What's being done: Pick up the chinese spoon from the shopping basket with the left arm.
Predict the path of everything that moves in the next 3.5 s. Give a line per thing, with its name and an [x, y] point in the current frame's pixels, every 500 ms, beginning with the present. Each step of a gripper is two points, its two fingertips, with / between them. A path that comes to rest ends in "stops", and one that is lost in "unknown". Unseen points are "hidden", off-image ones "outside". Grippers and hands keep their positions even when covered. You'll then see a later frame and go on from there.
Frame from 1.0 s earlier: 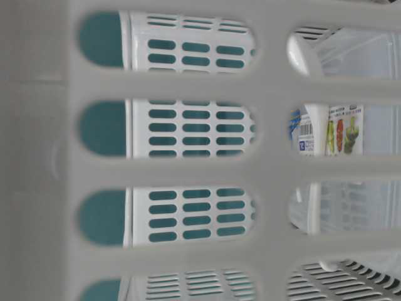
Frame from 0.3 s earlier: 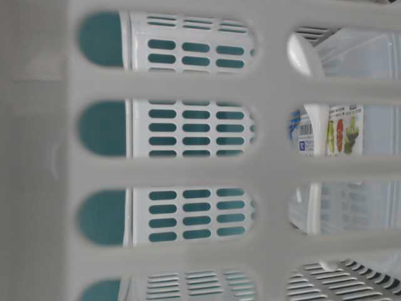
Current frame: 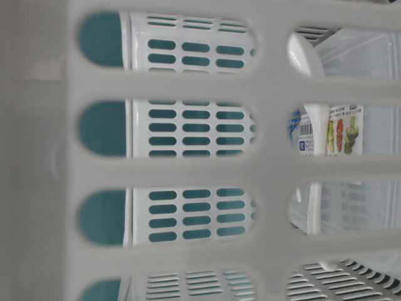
white chinese spoon: [315, 135] [315, 135] [315, 135] [318, 136] [301, 140] [208, 145] hidden hidden
black robot gripper: outside [221, 217]/[209, 192] [352, 164]/[313, 154] [347, 147]/[317, 146] [320, 142]/[308, 141] [226, 145]/[222, 142] outside outside

